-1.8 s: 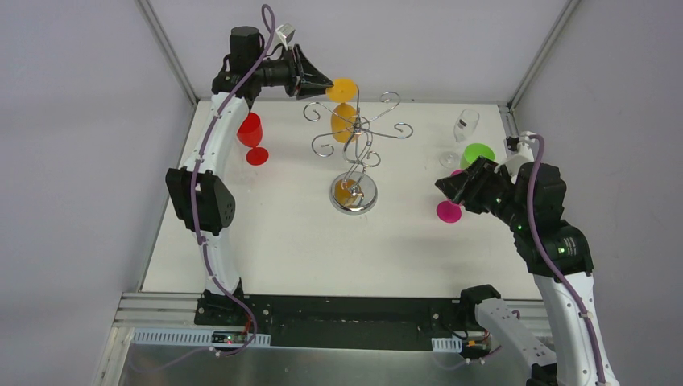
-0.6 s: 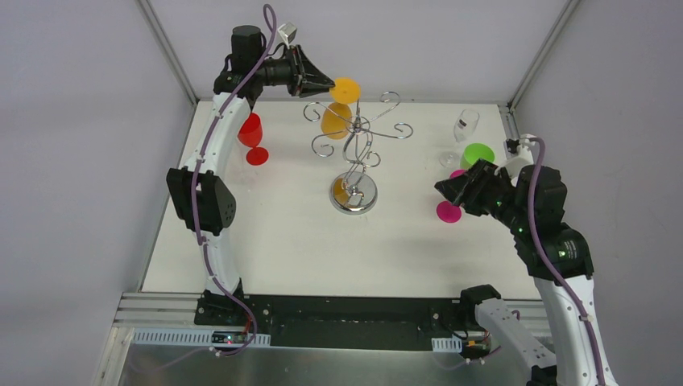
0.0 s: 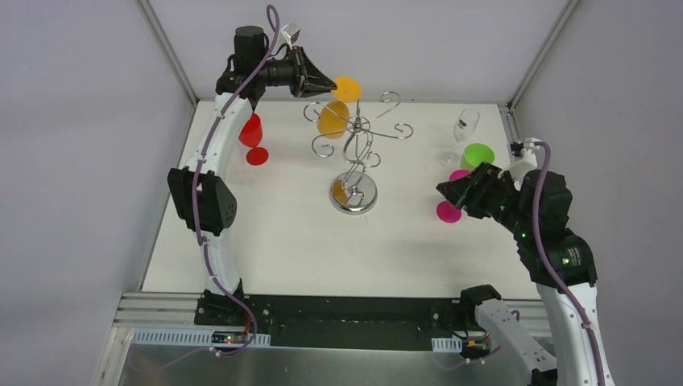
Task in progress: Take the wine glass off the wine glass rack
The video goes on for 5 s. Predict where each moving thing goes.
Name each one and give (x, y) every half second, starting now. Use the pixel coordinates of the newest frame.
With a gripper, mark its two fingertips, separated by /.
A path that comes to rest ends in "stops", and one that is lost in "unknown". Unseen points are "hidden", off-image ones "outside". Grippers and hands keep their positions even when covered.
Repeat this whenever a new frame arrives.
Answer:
orange wine glass: (336, 112) (341, 110) (340, 109) (338, 106) (340, 98) (343, 99) (350, 102) (348, 109) (342, 111) (322, 106) (300, 103)
robot's left gripper: (337, 85)/(338, 84) (337, 85)/(337, 85) (334, 84)/(334, 84) (332, 83)/(332, 83) (333, 74)/(333, 74) (335, 73)/(335, 73) (344, 75)/(344, 75) (342, 87)/(343, 86) (337, 88)/(337, 88) (312, 80)/(312, 80) (291, 81)/(291, 80)

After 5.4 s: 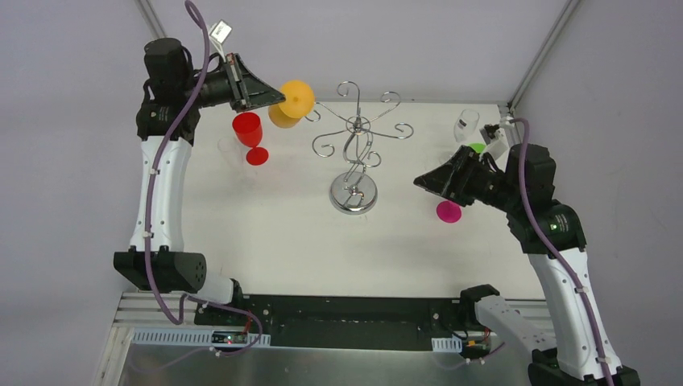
orange wine glass: (288, 108) (284, 137) (289, 173) (292, 199) (309, 212) (326, 224) (336, 223) (340, 221) (340, 220) (340, 219) (351, 225)
robot's left gripper: (285, 94)/(285, 94) (278, 137)/(278, 137) (281, 187)/(281, 187) (284, 215)/(284, 215) (301, 225)/(301, 225) (323, 239)/(323, 239) (336, 245)/(337, 245) (340, 244)/(341, 245) (340, 245)/(340, 246) (338, 242)/(340, 249) (326, 231)/(337, 252)
robot's right gripper: (416, 180)/(427, 185) (396, 185)/(406, 190) (375, 197)/(384, 202) (357, 213)/(367, 220) (353, 214)/(363, 223) (355, 219)/(366, 230) (343, 229)/(352, 241) (334, 235)/(339, 242) (333, 240)/(333, 242) (332, 241)/(333, 241) (349, 250)/(350, 250)

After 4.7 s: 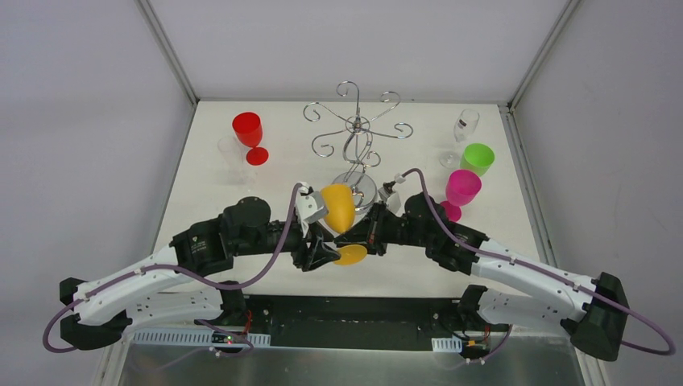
orange wine glass: (340, 219) (362, 231) (370, 231) (369, 235) (363, 235) (352, 229) (344, 228) (342, 224) (342, 224) (336, 228) (318, 232)
robot's left gripper: (335, 238)/(341, 254) (320, 228)/(334, 250) (310, 216)/(328, 228) (313, 212)/(327, 213) (316, 211)/(325, 207) (316, 215)/(323, 211) (317, 214)/(321, 211) (318, 215)/(320, 214) (319, 215)/(319, 214) (317, 221)/(318, 221) (297, 223)/(297, 223)
robot's right gripper: (336, 242)/(336, 242) (363, 258)/(364, 258) (378, 255)/(379, 255) (383, 254)/(384, 253) (379, 250)/(380, 249) (368, 243)/(368, 242) (361, 243)/(361, 242) (358, 236)/(359, 235) (358, 236)/(358, 233) (362, 235)/(367, 221) (377, 231)/(389, 209)

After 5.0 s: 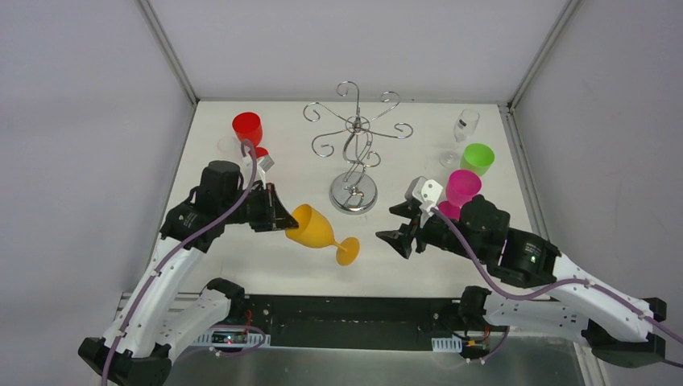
orange wine glass: (319, 232) (285, 221) (256, 211) (243, 200) stops
robot's left gripper: (298, 223)/(298, 223) (264, 214)/(264, 214) (236, 204)/(236, 204) (222, 196)/(222, 196) (219, 187)/(220, 187) (221, 191)/(221, 191) (222, 191)/(222, 191) (217, 193)/(227, 189) (213, 190)/(229, 184) (226, 185)/(247, 180) (233, 185)/(260, 182)
robot's right gripper: (377, 231)/(389, 210) (380, 221)/(399, 203) (384, 220)/(405, 205) (385, 222)/(406, 210) (389, 227)/(409, 214) (389, 229)/(410, 216) (389, 229)/(410, 216) (388, 229)/(410, 217) (386, 226)/(414, 211) (399, 210)/(432, 198) (431, 181)/(471, 179)

